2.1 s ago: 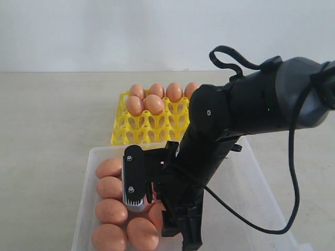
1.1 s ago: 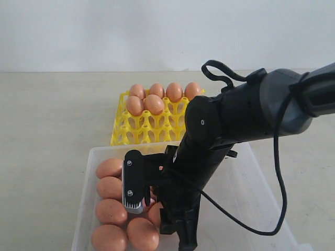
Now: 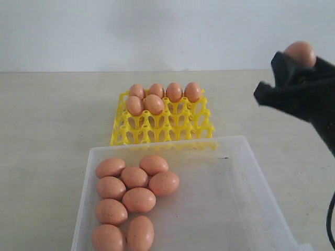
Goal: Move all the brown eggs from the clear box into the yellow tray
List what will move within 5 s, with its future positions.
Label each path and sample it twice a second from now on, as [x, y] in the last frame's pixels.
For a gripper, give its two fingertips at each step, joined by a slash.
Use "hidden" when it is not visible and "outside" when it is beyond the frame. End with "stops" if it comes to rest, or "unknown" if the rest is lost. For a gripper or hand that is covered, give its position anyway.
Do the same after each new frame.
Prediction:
brown egg: [300, 56] hidden [186, 54] [185, 45] [184, 37] [173, 20] [157, 78] [158, 78] [175, 83] [171, 95] [171, 100]
robot's right gripper: [277, 54]/[306, 57] outside [175, 82]/[181, 82] [165, 90]/[173, 78] [170, 50]/[181, 48] [158, 20]/[164, 26] [146, 95]/[152, 88] [151, 81]/[160, 78] [168, 87]/[177, 82] [165, 99]/[173, 92] [165, 102]/[174, 93]

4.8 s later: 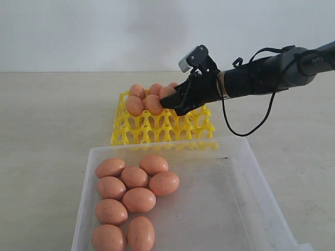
brown egg: [169, 97] [175, 104] [176, 104] [176, 104] [176, 104] [176, 104] [176, 104] [176, 104] [176, 104] hidden hidden
robot's right gripper: [163, 103]/[171, 94] [163, 103]/[173, 92] [152, 66]/[163, 58] [160, 25]/[163, 25] outside outside outside [208, 121]/[208, 121] [171, 203]/[161, 182] [159, 188]/[151, 164] [165, 205]/[159, 182]

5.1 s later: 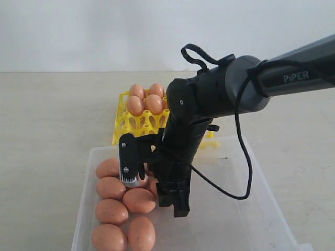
brown egg: [163, 186] [166, 151] hidden hidden [220, 43] [207, 84] [203, 82] [194, 87] [194, 96] stops
robot's right gripper: [164, 204]/[160, 183] [176, 206]/[184, 187] [137, 95]/[156, 84] [216, 76]/[237, 80] [225, 25]/[237, 31] [192, 87]/[200, 85] [191, 86]/[200, 82] [181, 79]/[191, 72] [185, 98]/[196, 91] [185, 93]/[197, 86] [184, 97]/[196, 90]

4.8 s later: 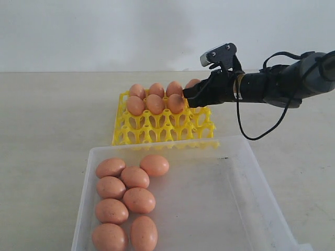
brown egg: [194, 90] [195, 100] [196, 102] [196, 102] [196, 102] [196, 102] hidden hidden hidden hidden hidden
robot's right gripper: [185, 93]/[197, 87] [184, 100]/[197, 92] [183, 89]/[198, 86] [175, 72]/[176, 72] [115, 90]/[115, 90] outside [204, 129]/[204, 129] [137, 173]/[155, 162] [131, 231]/[162, 225] [128, 235]/[159, 230] [133, 238]/[157, 234]

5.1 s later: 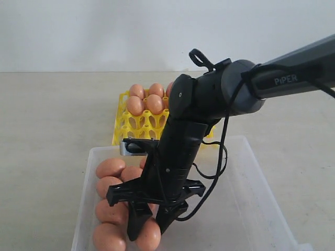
brown egg: [148, 234] hidden hidden [137, 70] [132, 107] [132, 111] [133, 113] [137, 113] stops
robot's right gripper: [133, 238]/[157, 233] [111, 168]/[135, 157] [101, 75]/[123, 55] [133, 77]/[152, 71] [123, 114]/[131, 103] [126, 117]/[134, 106] [128, 120]/[135, 107] [132, 119]/[139, 106] stops

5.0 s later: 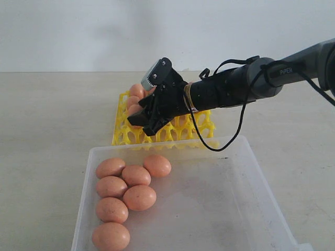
robot's right gripper: [130, 121]/[140, 106] [126, 112]/[140, 98] [110, 73]/[110, 73] outside [229, 6]/[229, 6] [214, 70]/[215, 70] [320, 89]/[320, 89] [221, 203]/[221, 203] [150, 205]/[150, 194] [126, 207]/[122, 175] [136, 220]/[131, 189]

